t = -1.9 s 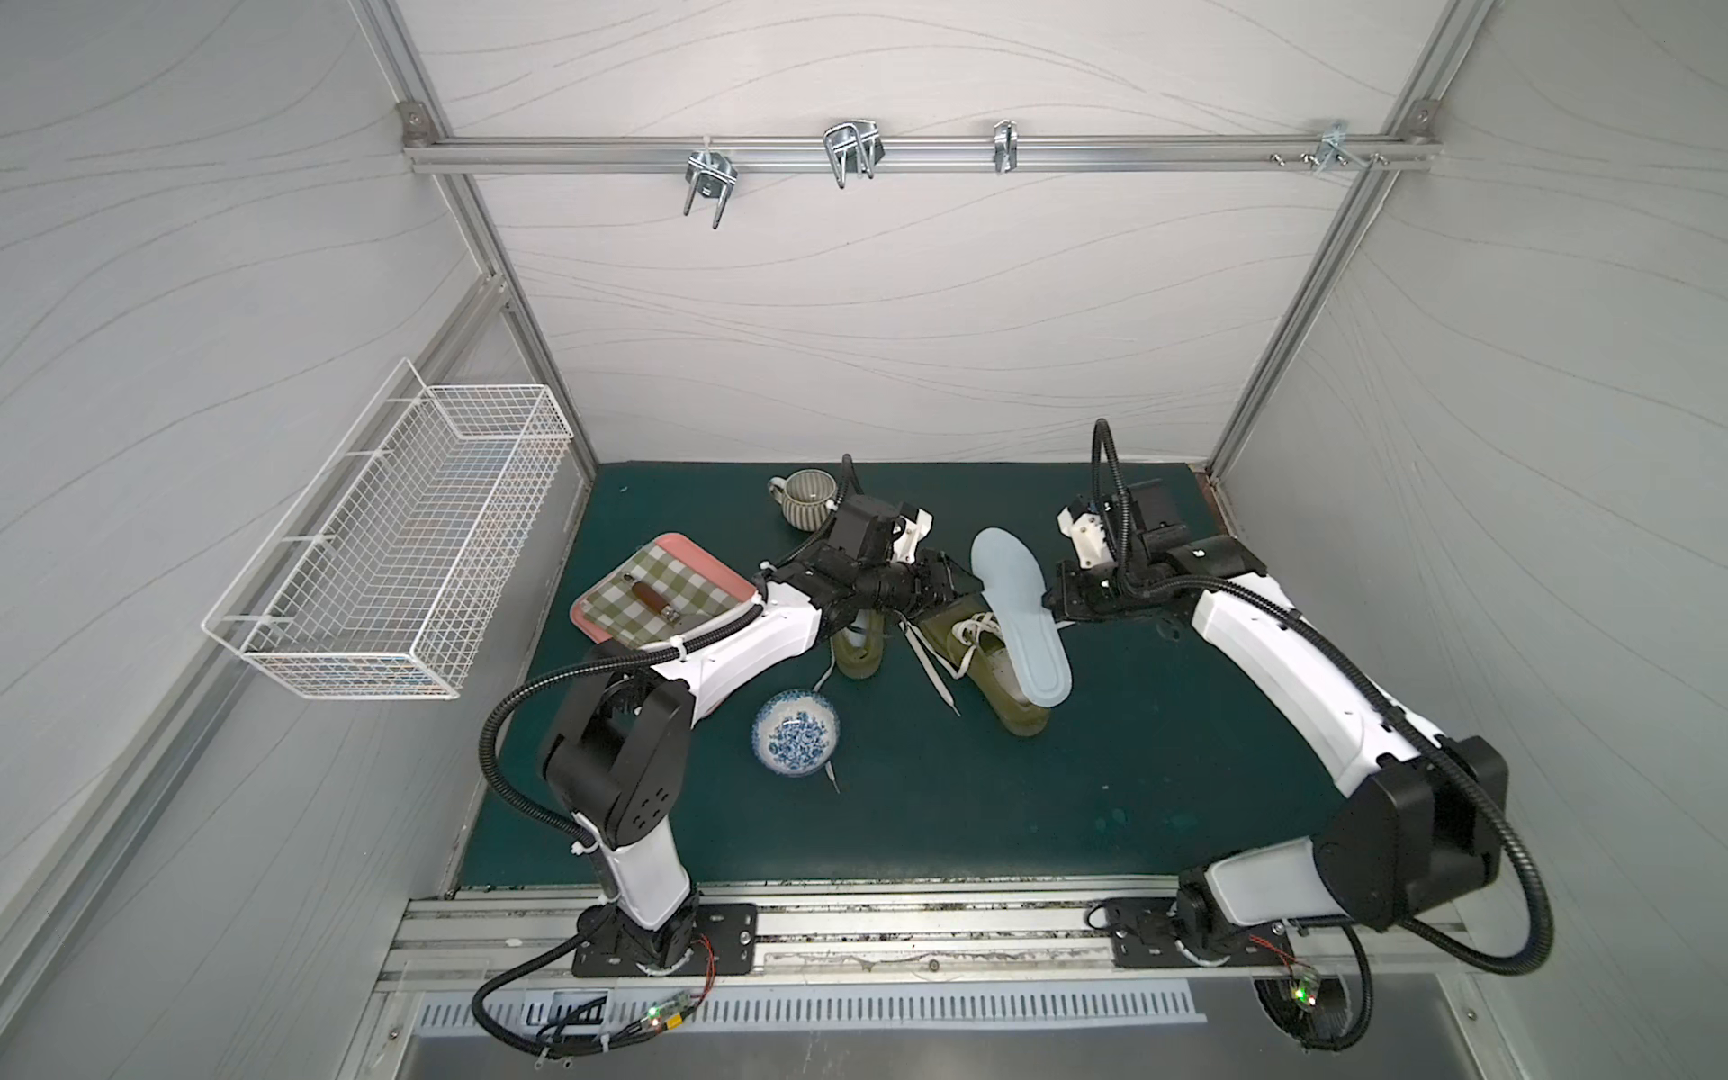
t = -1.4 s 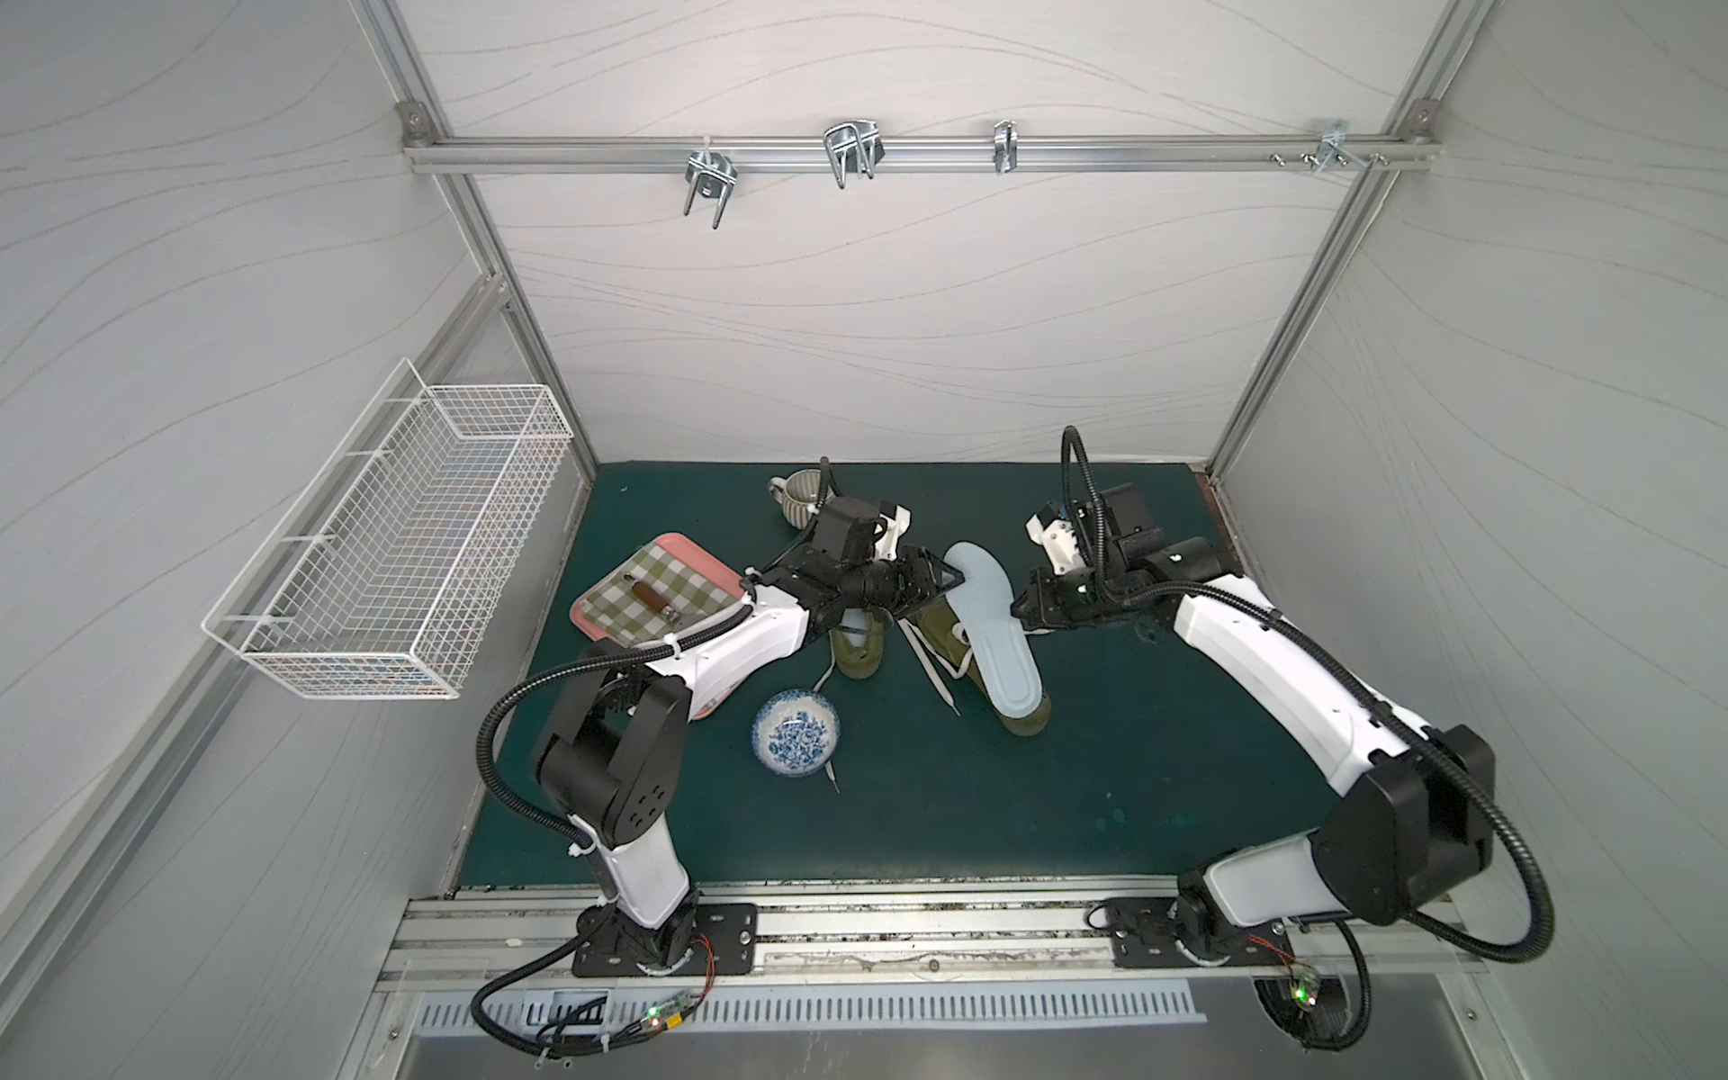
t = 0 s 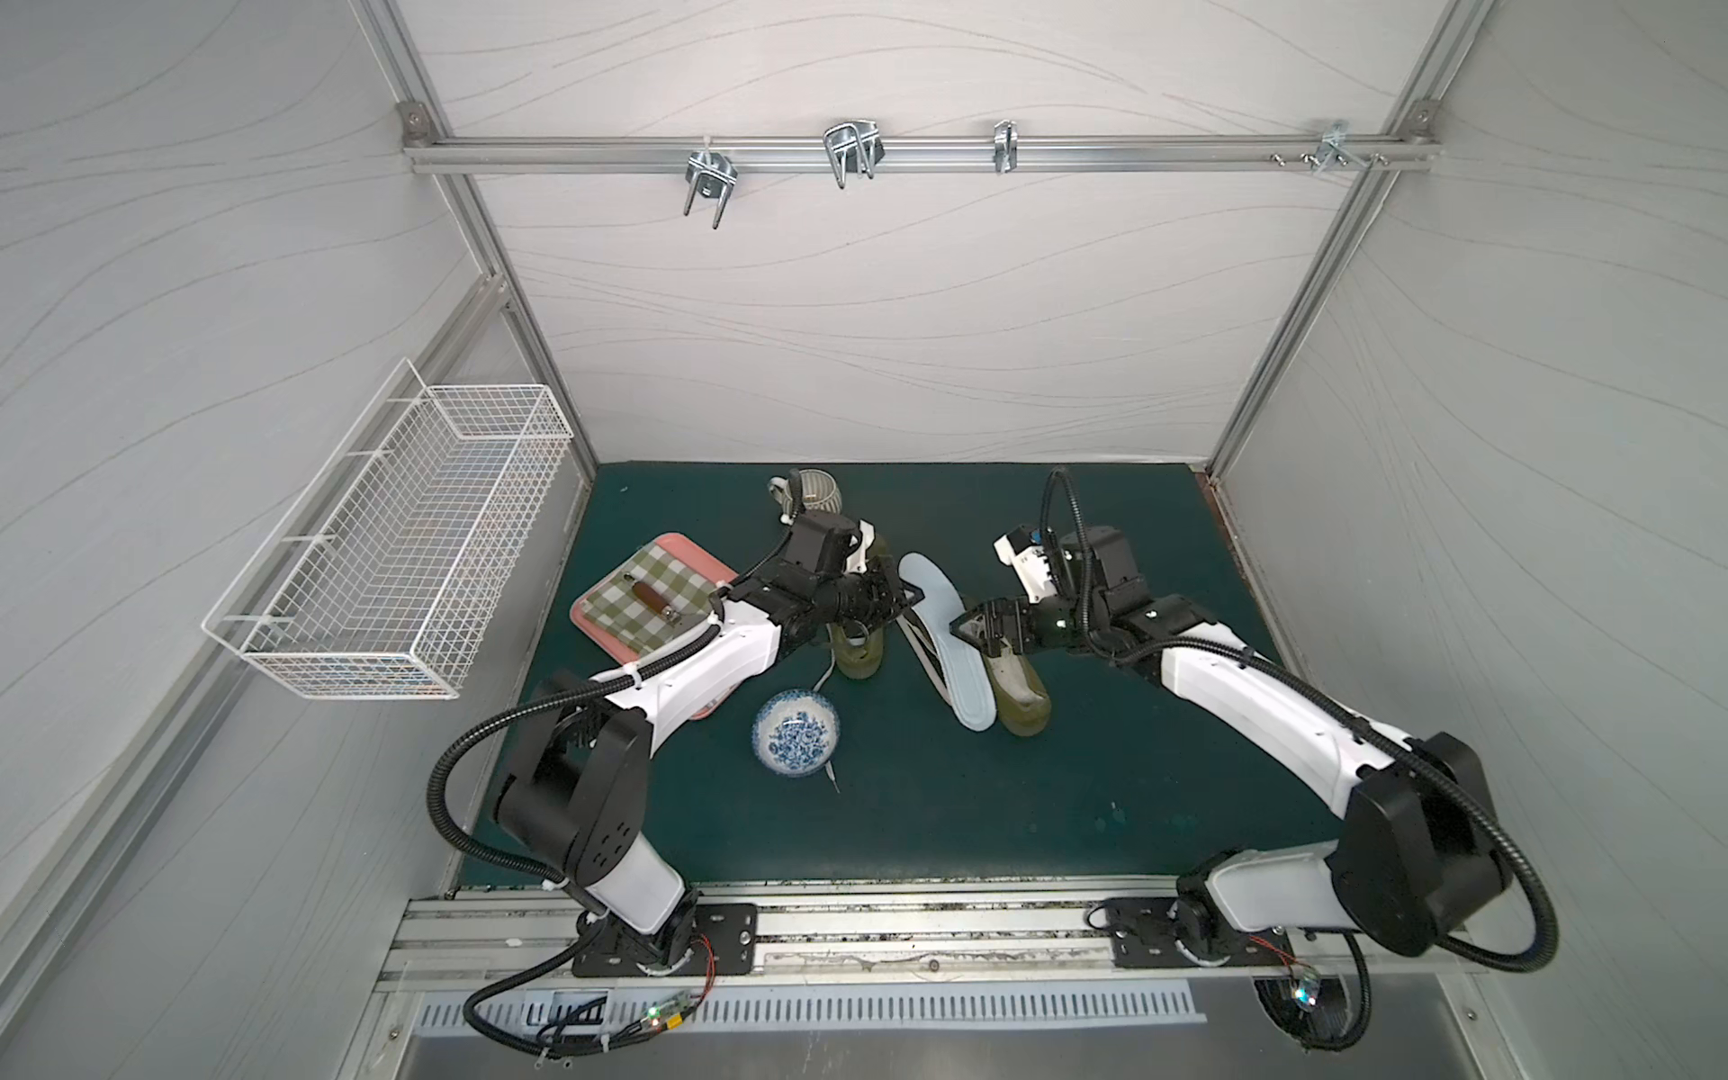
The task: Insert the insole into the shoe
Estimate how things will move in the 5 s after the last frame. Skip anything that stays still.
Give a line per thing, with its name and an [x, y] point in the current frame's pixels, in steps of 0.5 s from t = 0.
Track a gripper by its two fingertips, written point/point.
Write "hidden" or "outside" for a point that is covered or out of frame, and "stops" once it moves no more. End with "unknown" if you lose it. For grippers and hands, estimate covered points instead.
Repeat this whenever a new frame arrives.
light blue insole: [945, 640] [943, 642] [941, 647] [938, 651] [935, 651] [933, 652] [945, 644] [1067, 640] [1120, 655] stops
left gripper: [923, 597]/[918, 589] [918, 597]/[913, 589] [912, 604]/[907, 596] [910, 610]/[904, 602] [909, 610]/[904, 602] [906, 611]/[902, 601] [896, 617]/[902, 591] [926, 612]/[934, 591] [971, 656]/[986, 641] [989, 670]/[1007, 659] [992, 671]/[1009, 661]
right gripper: [953, 621]/[975, 648] [920, 621]/[947, 657] [903, 623]/[933, 663] [902, 625]/[930, 664] [902, 627]/[928, 663] [904, 628]/[926, 656] [918, 620]/[926, 631] [1040, 610]/[1045, 618] [1095, 620]/[1100, 629] stops

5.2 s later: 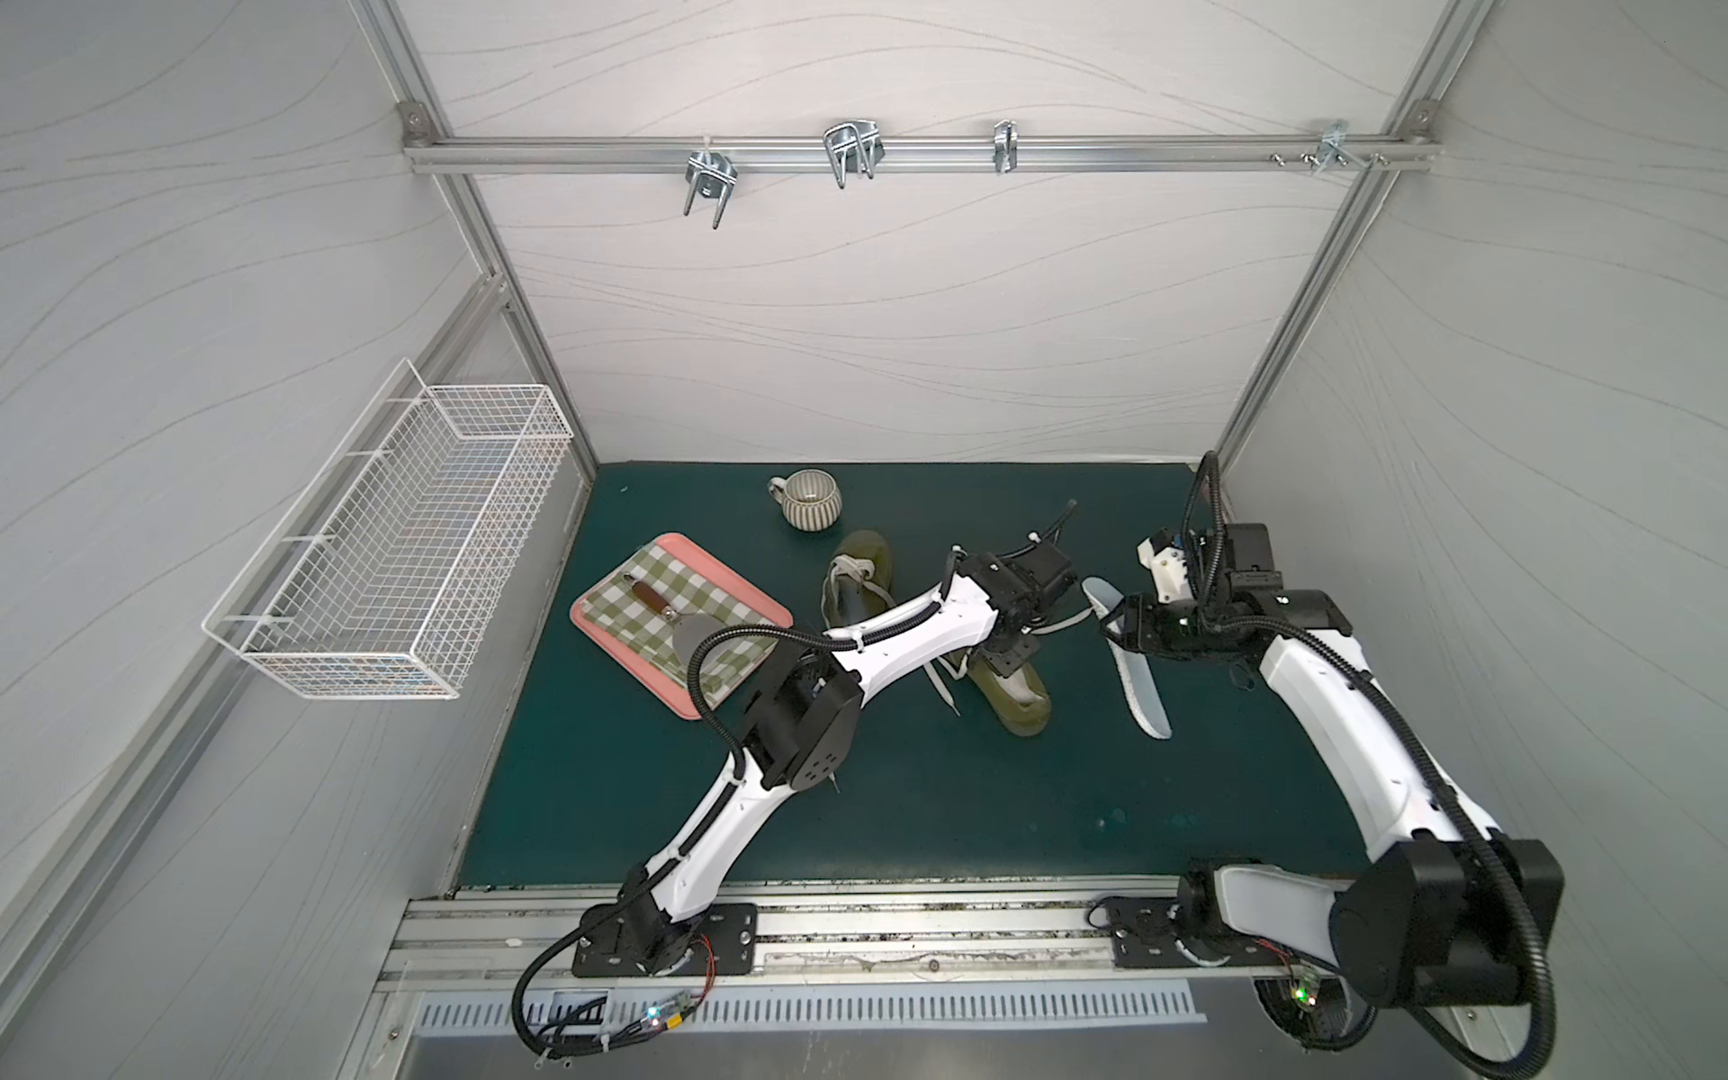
light blue insole: [1129, 656] [1129, 655] [1129, 653] [1125, 655] [1112, 664] [1083, 689] [1066, 700] [1057, 704] stops
olive green shoe with white laces: [983, 661] [983, 661] [983, 661] [983, 665] [983, 672] [985, 672] [992, 677] [991, 682] stops
right gripper: [1102, 624]/[1107, 632] [1100, 623]/[1106, 631] [1099, 621]/[1104, 629] [1094, 625]/[1100, 633] [1078, 638]/[1084, 646] [1044, 671]/[1051, 679] [1030, 686]/[1038, 694] [1024, 693]/[1033, 701] stops

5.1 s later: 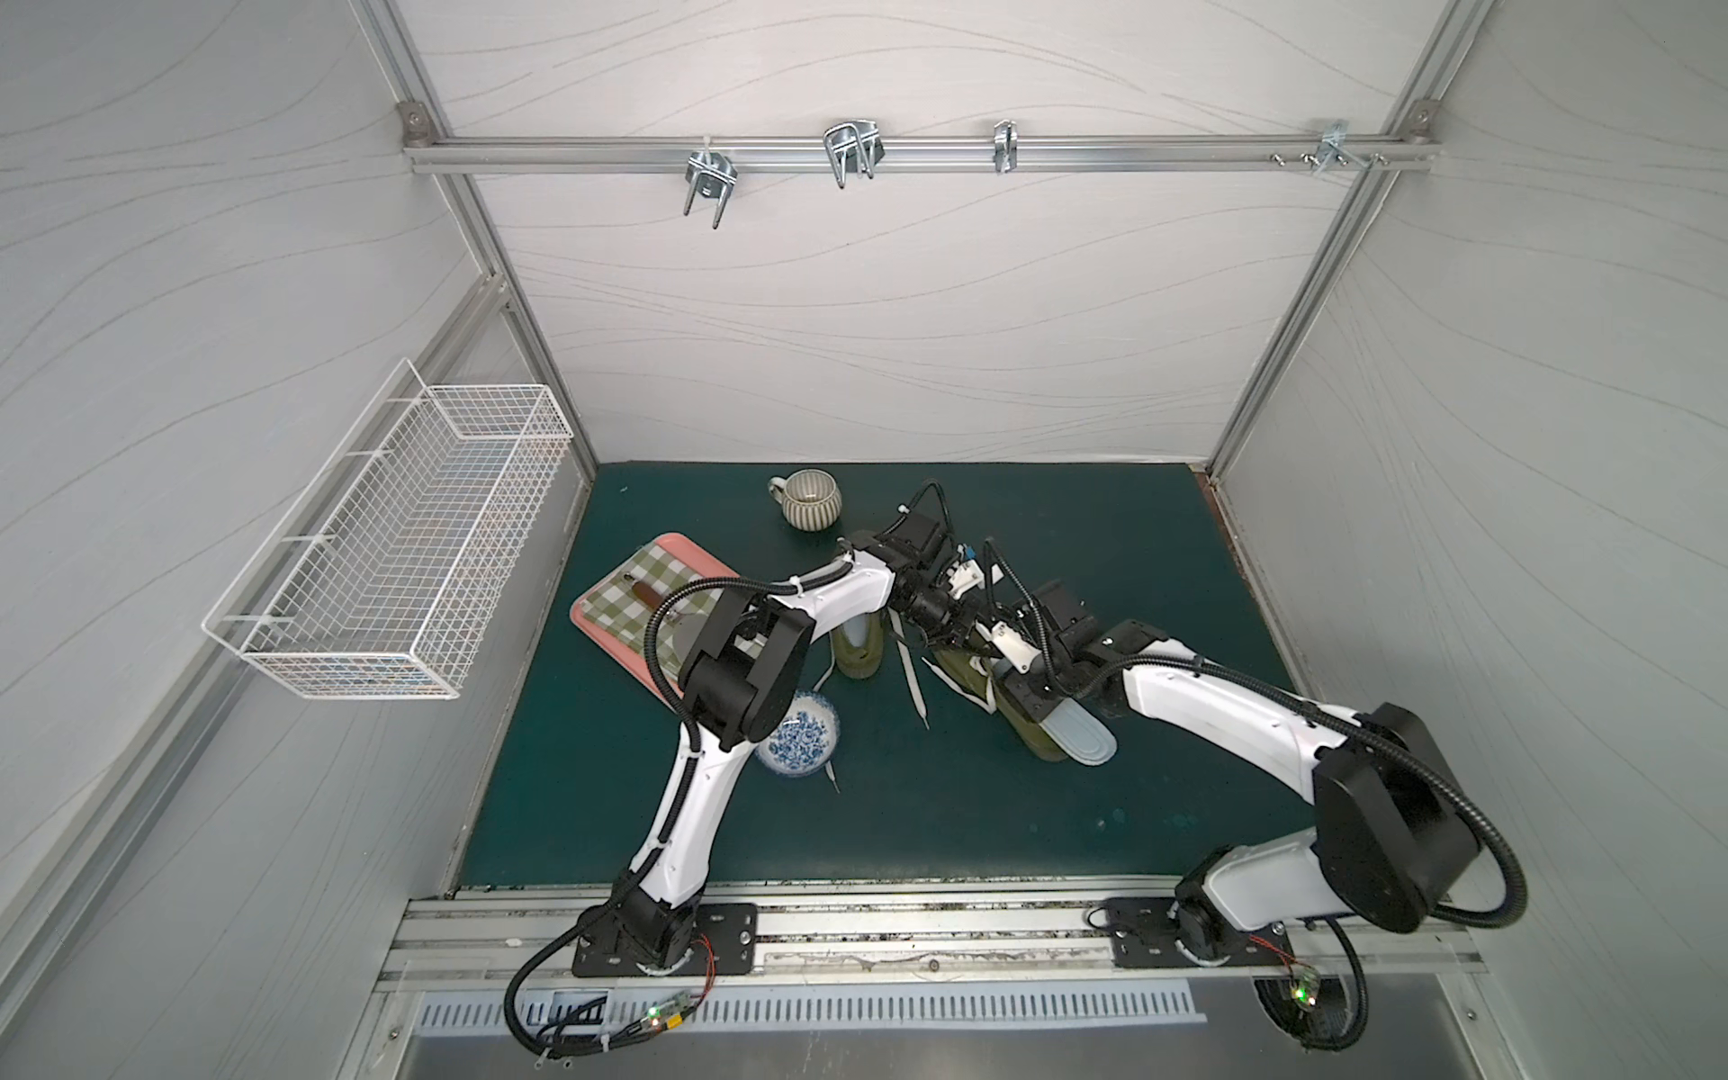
light blue insole: [1048, 705] [1053, 708] [1054, 711] [1053, 710] [1045, 700] [1034, 693] [1025, 687] stops

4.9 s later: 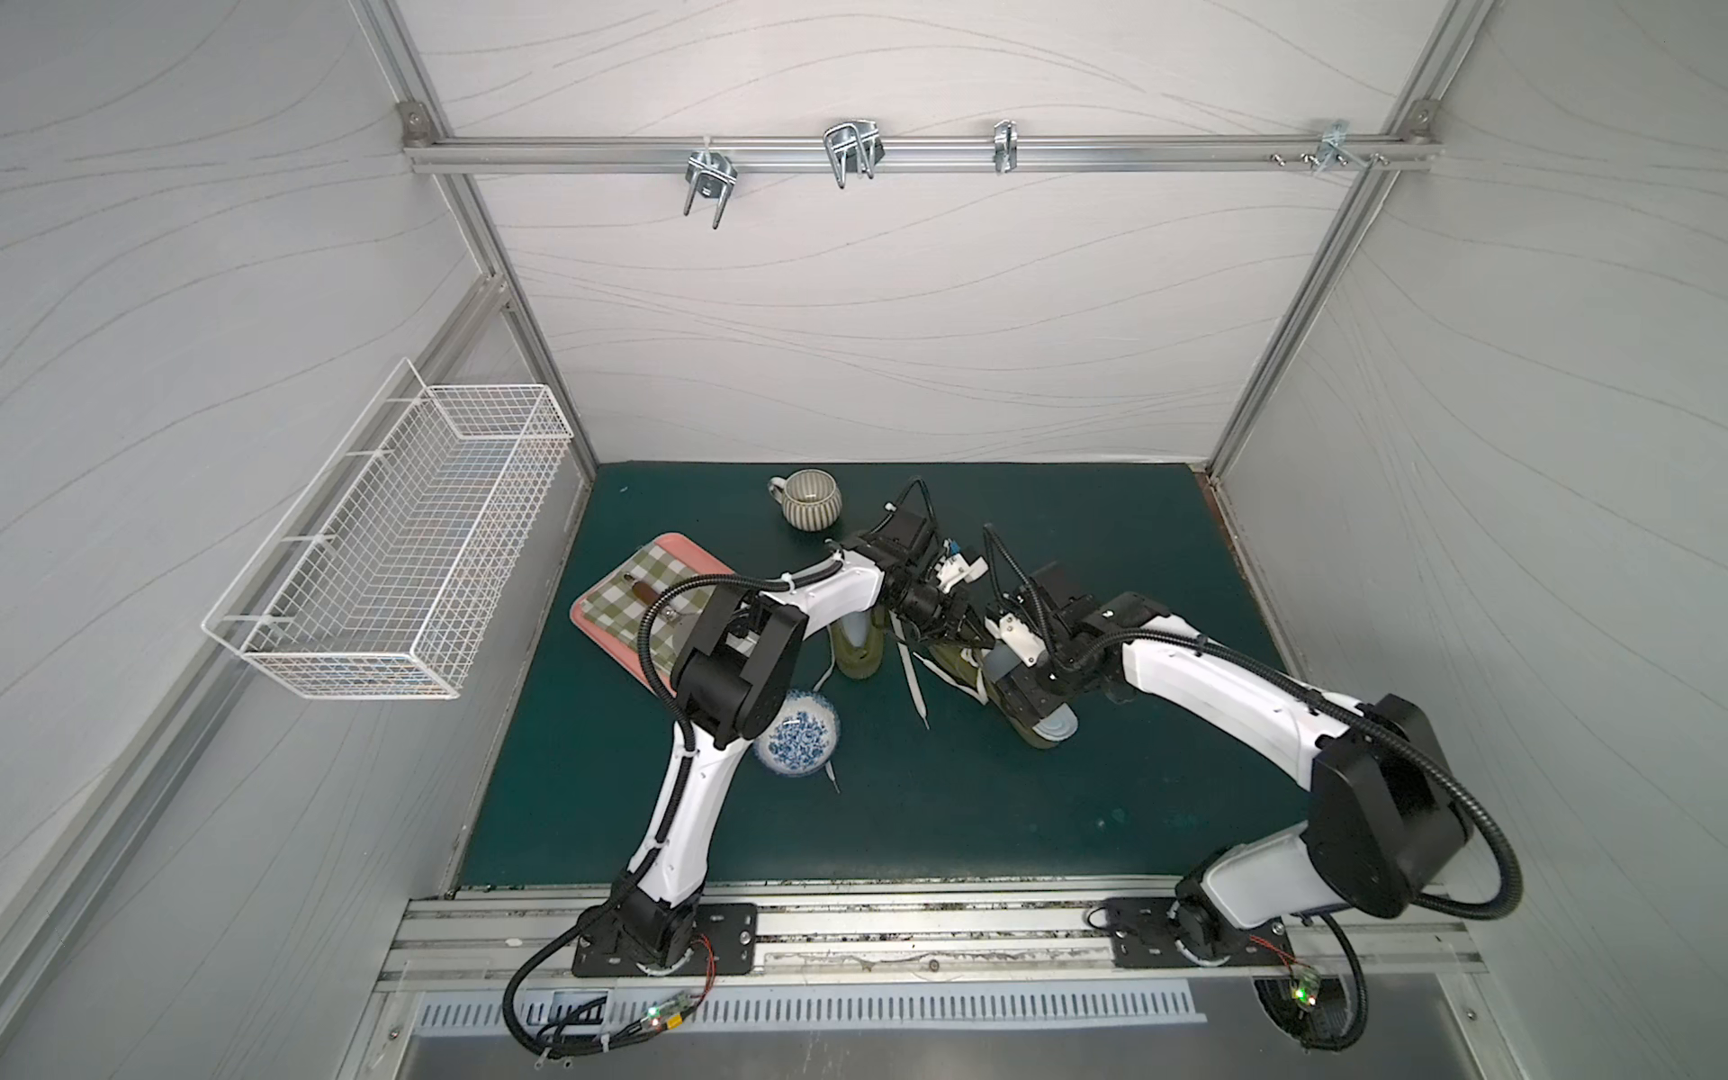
right gripper: [1010, 710]/[1021, 721] [1026, 715]/[1037, 724] [1032, 713]/[1042, 723] stops

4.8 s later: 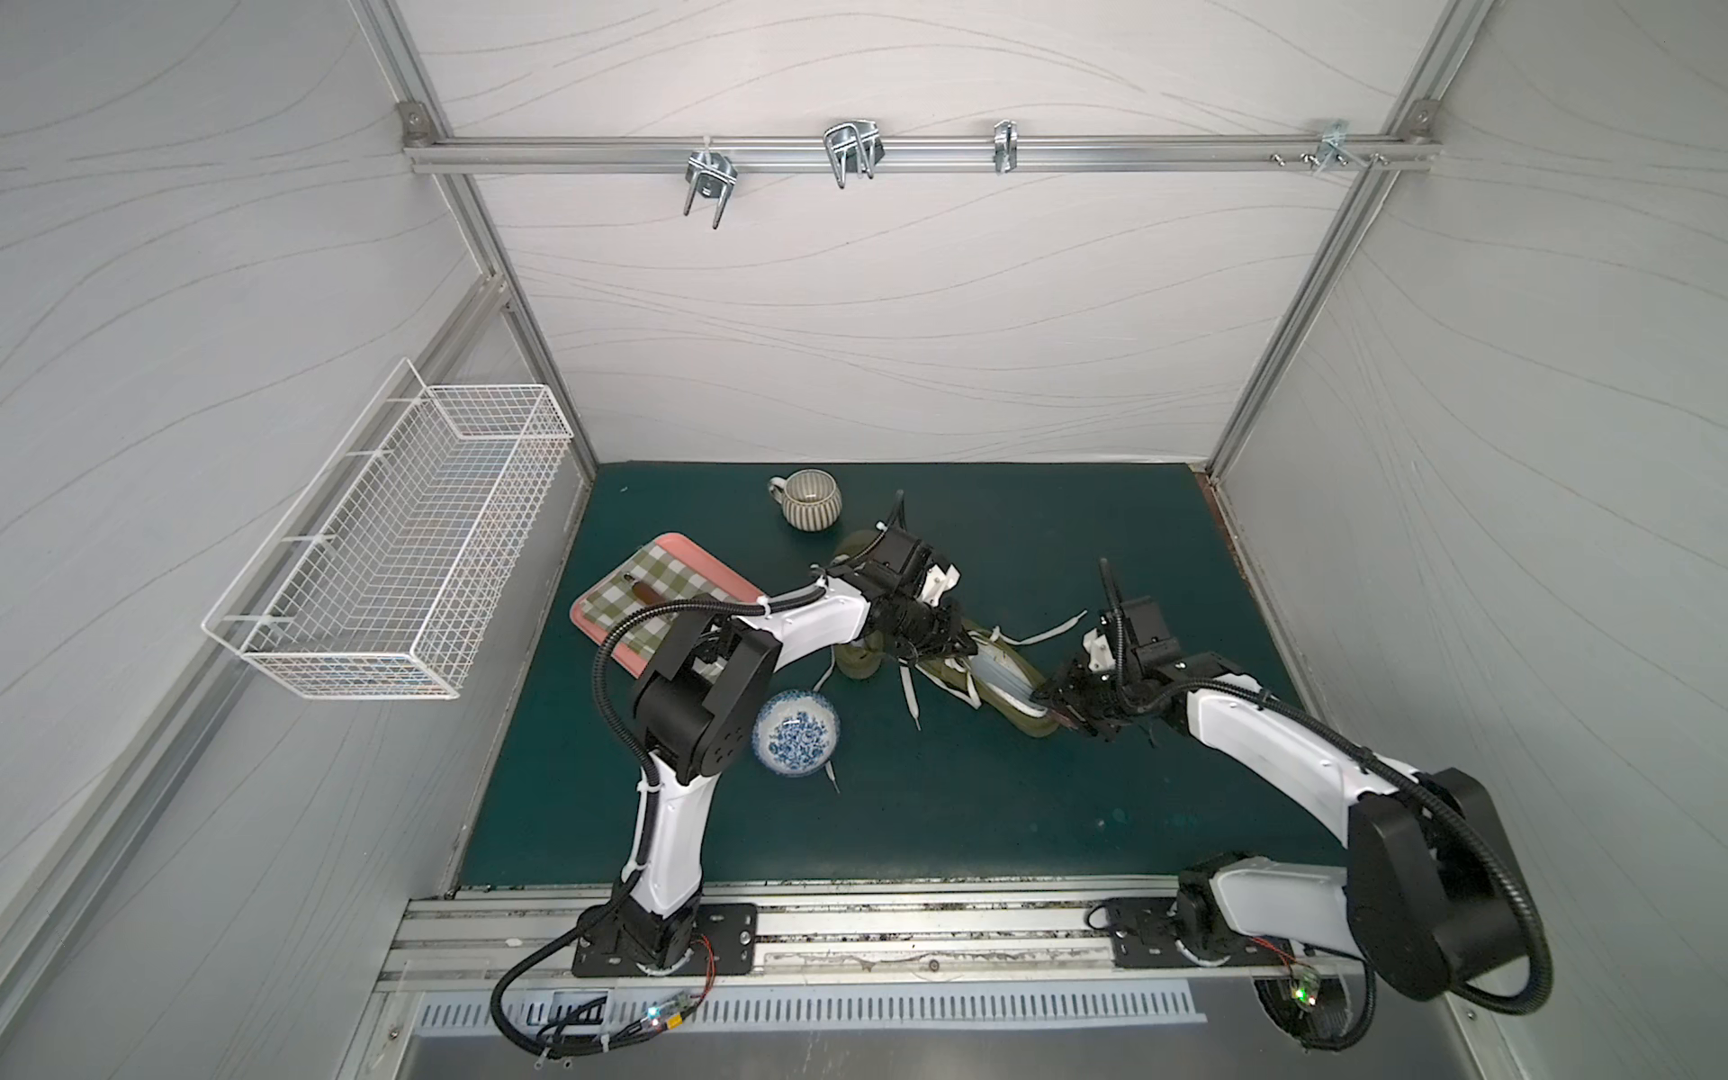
left gripper: [969, 653]/[977, 648] [969, 653]/[977, 648] [969, 653]/[977, 648] [971, 655]/[981, 645] [972, 676]/[984, 659] [970, 692]/[985, 675] [965, 692]/[983, 678] [964, 689]/[983, 676] stops

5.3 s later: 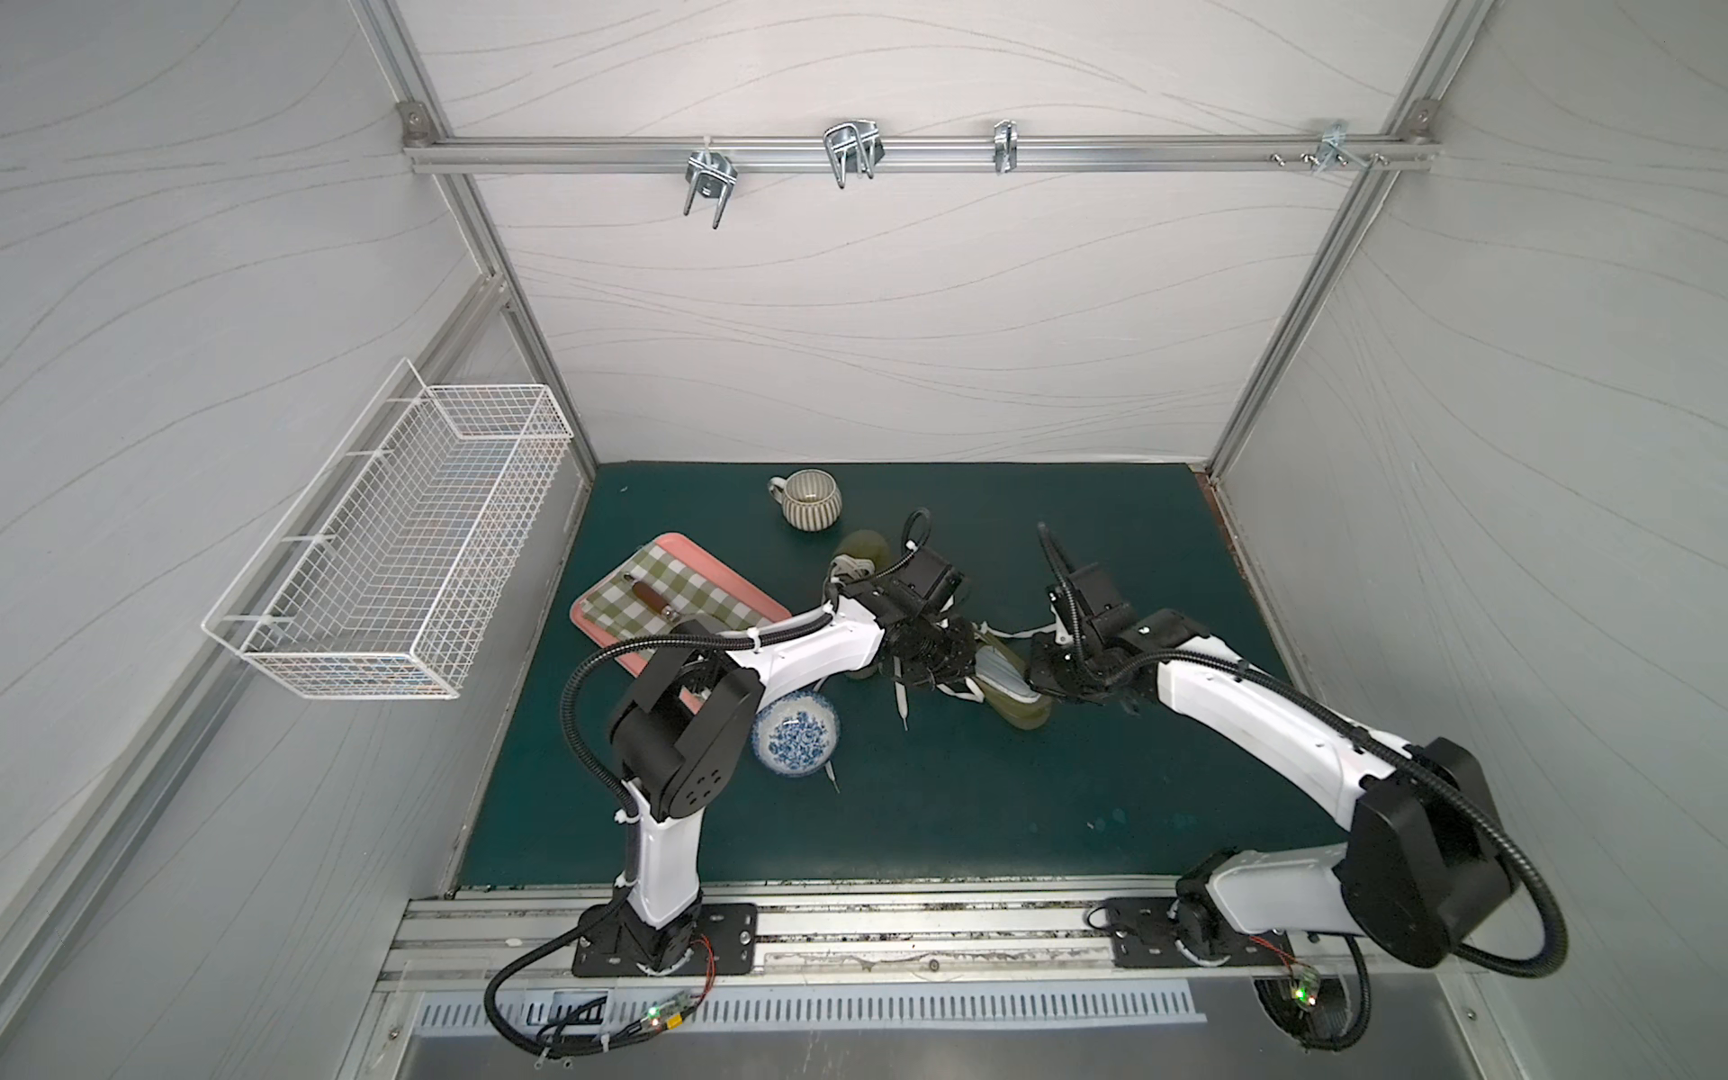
right gripper: [1026, 675]/[1034, 688] [1002, 688]/[1010, 699] [1004, 687]/[1012, 697] [997, 689]/[1006, 699] [995, 687]/[1006, 695] [999, 676]/[1010, 684] [1000, 678]/[1011, 686] [1014, 690]/[1025, 698] [1006, 692]/[1017, 700] [1002, 671]/[1013, 679] [991, 675]/[1002, 683]

